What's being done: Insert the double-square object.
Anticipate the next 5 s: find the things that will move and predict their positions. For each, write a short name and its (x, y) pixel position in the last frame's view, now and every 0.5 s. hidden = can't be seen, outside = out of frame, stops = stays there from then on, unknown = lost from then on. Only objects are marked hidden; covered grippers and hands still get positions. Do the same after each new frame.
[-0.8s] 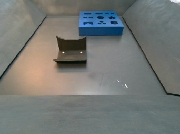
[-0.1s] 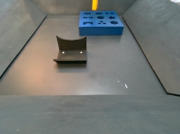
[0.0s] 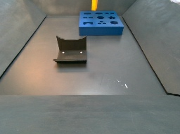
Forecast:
yellow double-square peg: (94, 4) (94, 4) (92, 4) (91, 5) (90, 5) (89, 6) (88, 6) (87, 7) (88, 7) (89, 8) (88, 10)

